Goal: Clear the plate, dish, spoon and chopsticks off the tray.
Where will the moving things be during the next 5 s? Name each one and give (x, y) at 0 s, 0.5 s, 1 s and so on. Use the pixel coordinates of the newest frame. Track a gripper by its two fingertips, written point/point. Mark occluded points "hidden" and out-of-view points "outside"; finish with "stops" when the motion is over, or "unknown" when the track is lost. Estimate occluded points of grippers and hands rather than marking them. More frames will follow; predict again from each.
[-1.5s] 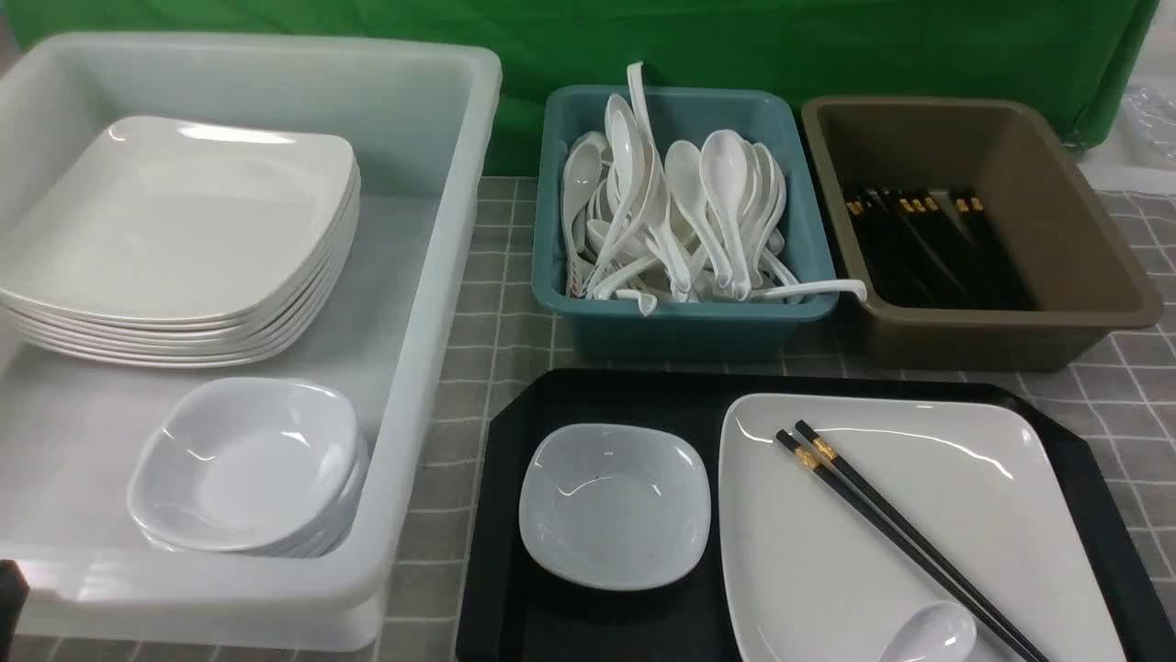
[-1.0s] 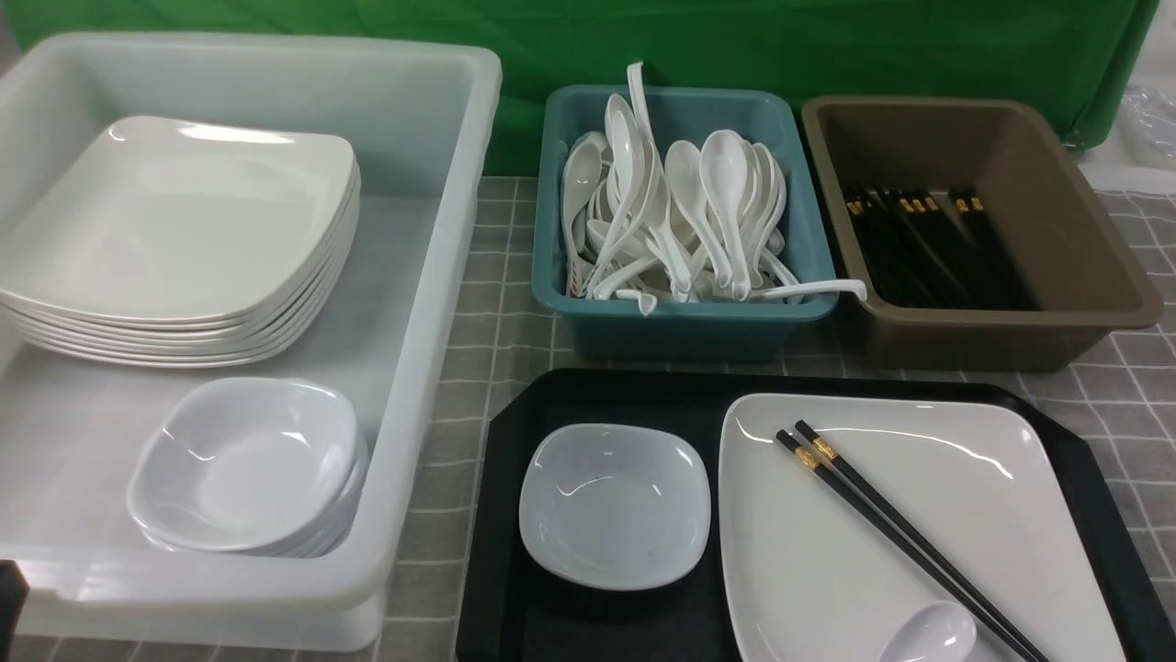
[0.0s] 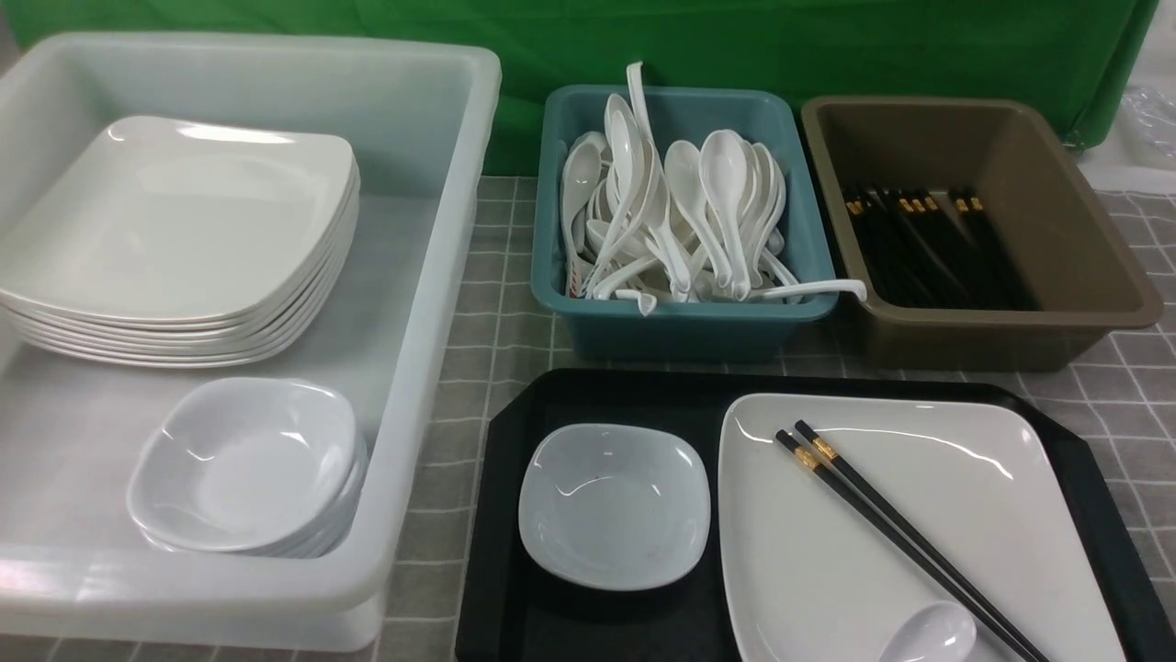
black chopstick with gold band: (910, 553) (910, 553) (910, 553) (910, 553) (910, 553) (910, 553) (911, 553) (920, 498) (938, 229) (936, 202) (930, 256)
black chopstick with gold band: (924, 544) (924, 544) (924, 544) (924, 544) (924, 544) (924, 544) (924, 545) (926, 495) (945, 228) (944, 203) (939, 257)
robot's left gripper: outside outside (327, 457)/(328, 458) (370, 476)/(371, 477) (362, 459)/(364, 460) (244, 456)/(246, 458) (247, 476)/(249, 478) (244, 449)/(246, 451) (170, 254)/(172, 256) (172, 256)/(174, 257) (210, 362)/(212, 364)
robot's right gripper: outside outside outside outside (1085, 549)/(1121, 539) (893, 533)/(942, 501) (864, 550)/(911, 519) (889, 513)/(903, 501) (938, 43)/(957, 42) (940, 134)/(988, 138) (981, 325)/(1018, 321)

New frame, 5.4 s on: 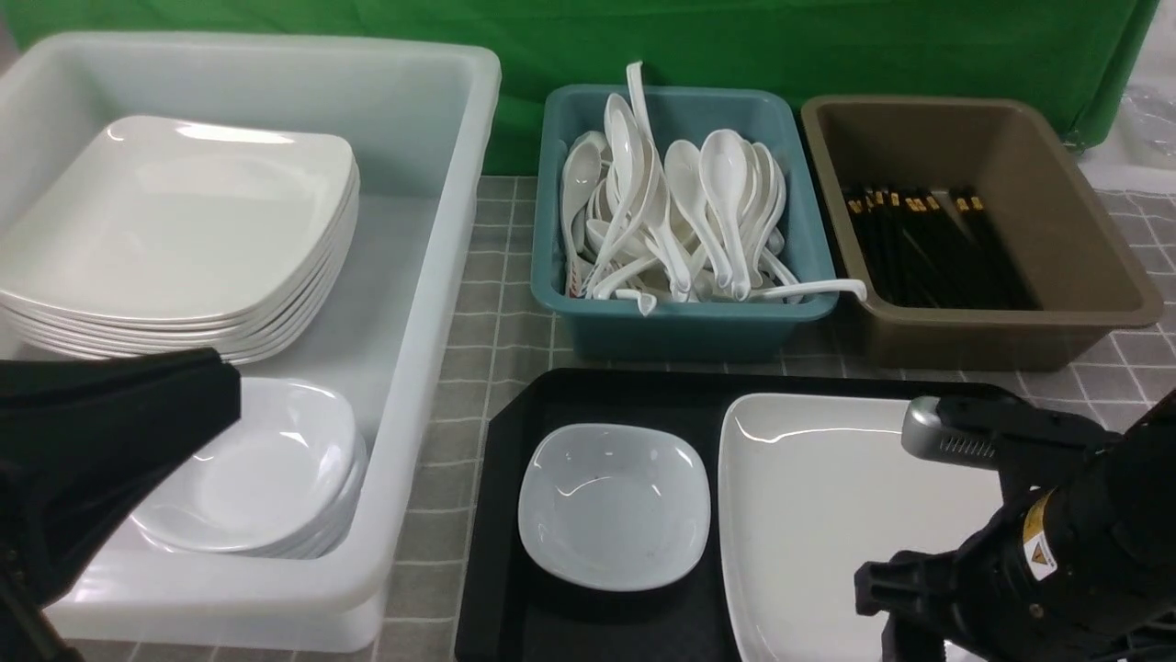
white soup spoon: hidden (922, 645) (922, 645) (870, 543) (828, 352) (793, 197) (787, 190) (782, 183) stops
robot's left gripper: (221, 383)/(223, 385) (225, 392)/(227, 394) (226, 395)/(228, 397) (226, 396)/(228, 398) (220, 376)/(222, 378) (215, 361)/(217, 363) (215, 361)/(217, 363) (296, 444)/(298, 446) (322, 483)/(324, 485) (405, 511)/(406, 513) (549, 561)/(550, 563)
robot's right gripper: (894, 646)/(995, 660) (856, 645)/outside (826, 610)/(878, 618) (849, 613)/(861, 611) (807, 390)/(820, 387) (764, 104)/(775, 105) (765, 109)/(825, 109) (949, 252)/(967, 246) (1048, 555)/(1070, 543) (1078, 592)/(1100, 575) (1088, 587)/(1092, 584)

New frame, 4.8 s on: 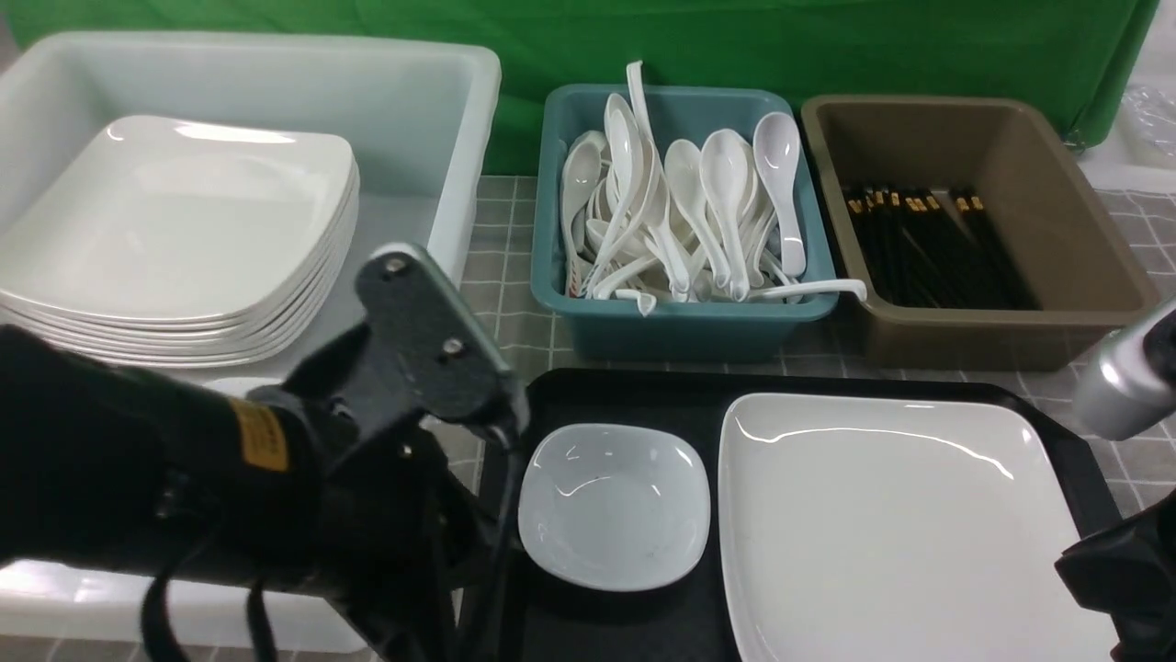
small white dish: (614, 506) (614, 506) (614, 506) (602, 501) (421, 437) (251, 379) (246, 416) (241, 453) stops
robot's left gripper: (494, 545)/(495, 547) (580, 552)/(581, 554) (652, 562)/(672, 606) (655, 532)/(682, 597) (682, 491)/(684, 495) (285, 400)/(288, 405) (256, 466)/(260, 472) (247, 411)/(304, 498) (181, 347)/(222, 380) (198, 456)/(200, 458) (198, 456)/(201, 458)
robot's right gripper: (1079, 573)/(1083, 570) (1094, 602)/(1104, 592) (1099, 613)/(1112, 599) (1100, 617)/(1114, 600) (1101, 616)/(1117, 597) (1059, 561)/(1077, 541) (1049, 548)/(1068, 527) (1045, 588)/(1087, 550) (986, 582)/(1015, 564) outside outside/(800, 638)

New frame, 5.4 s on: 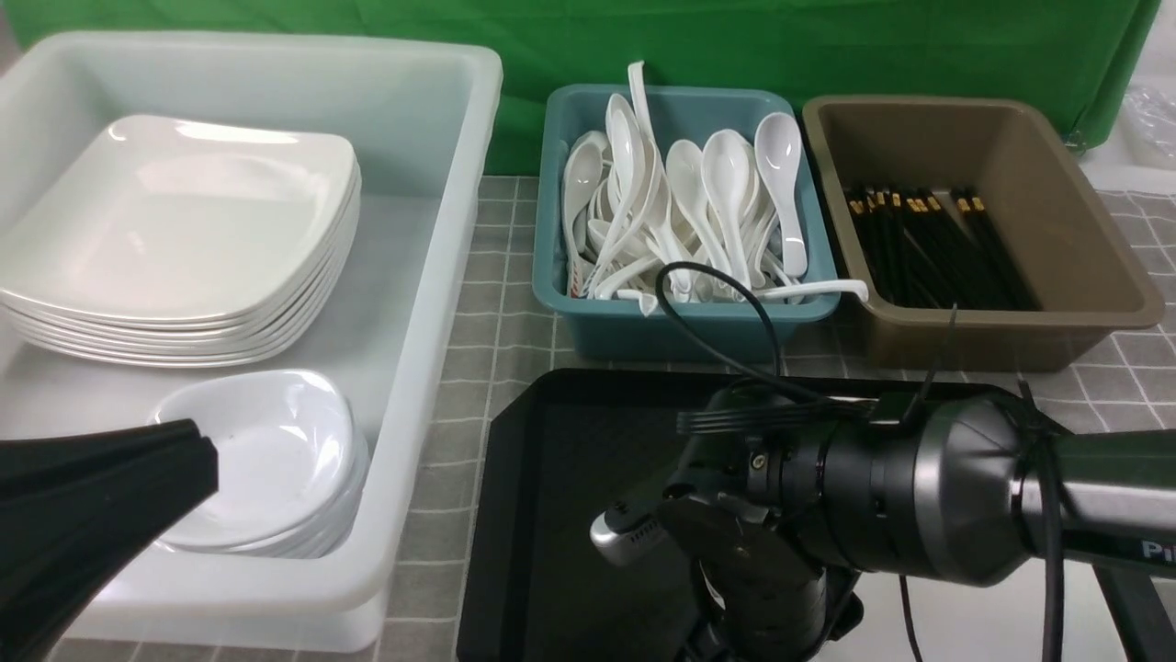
large white square plate: (911, 546) (911, 546) (837, 465) (744, 364) (545, 278) (346, 192) (147, 107) (138, 125) (173, 162) (175, 208) (171, 210)
robot's left gripper: (198, 456)/(201, 458) (198, 455)/(200, 458) (190, 453)/(192, 455) (176, 446)/(178, 448) outside outside outside outside outside outside outside
robot's right gripper: outside/(804, 641) outside/(795, 652) (785, 637)/(798, 623) (729, 439)/(739, 427) (486, 120)/(489, 104) (260, 105)/(261, 93) (186, 172)/(188, 161) (176, 217)/(176, 207) (236, 254)/(236, 244) (236, 284)/(240, 222) (321, 261)/(335, 216)

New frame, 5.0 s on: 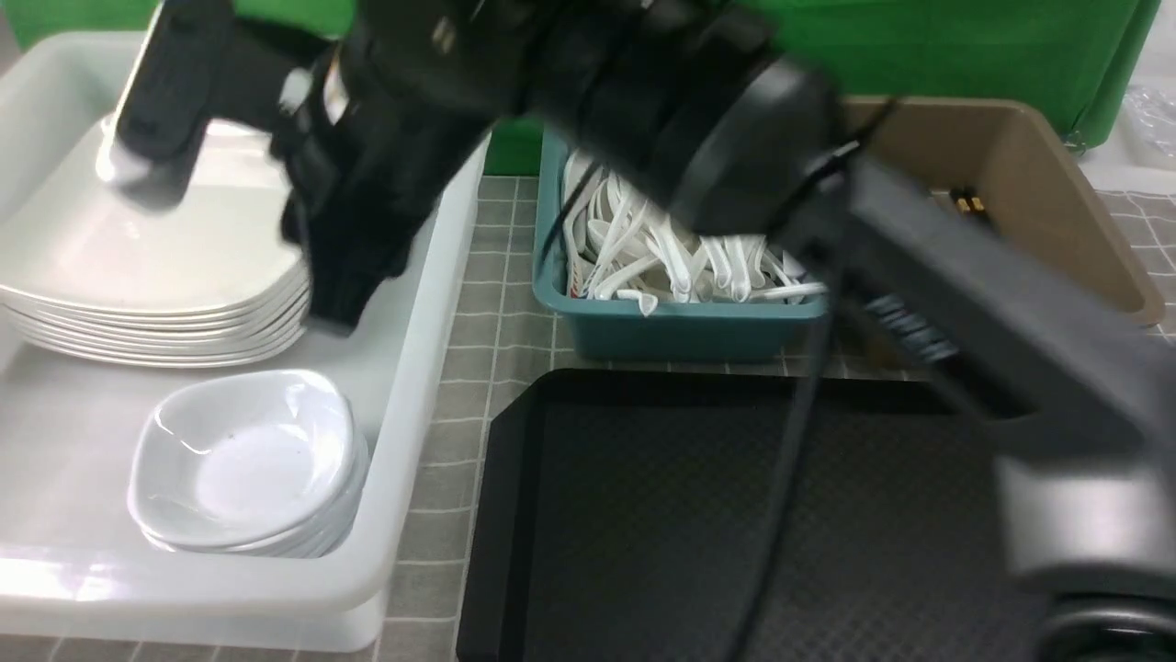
robot's left gripper: outside outside (104, 459)/(106, 461) (111, 470)/(113, 472) (111, 471)/(113, 473) (112, 471)/(114, 473) (113, 471)/(115, 473) (111, 471)/(114, 473) outside outside outside
robot's right gripper: (321, 261)/(335, 216) (587, 30)/(592, 26) (927, 391)/(935, 380) (1020, 250)/(1032, 236) outside outside outside outside outside stops

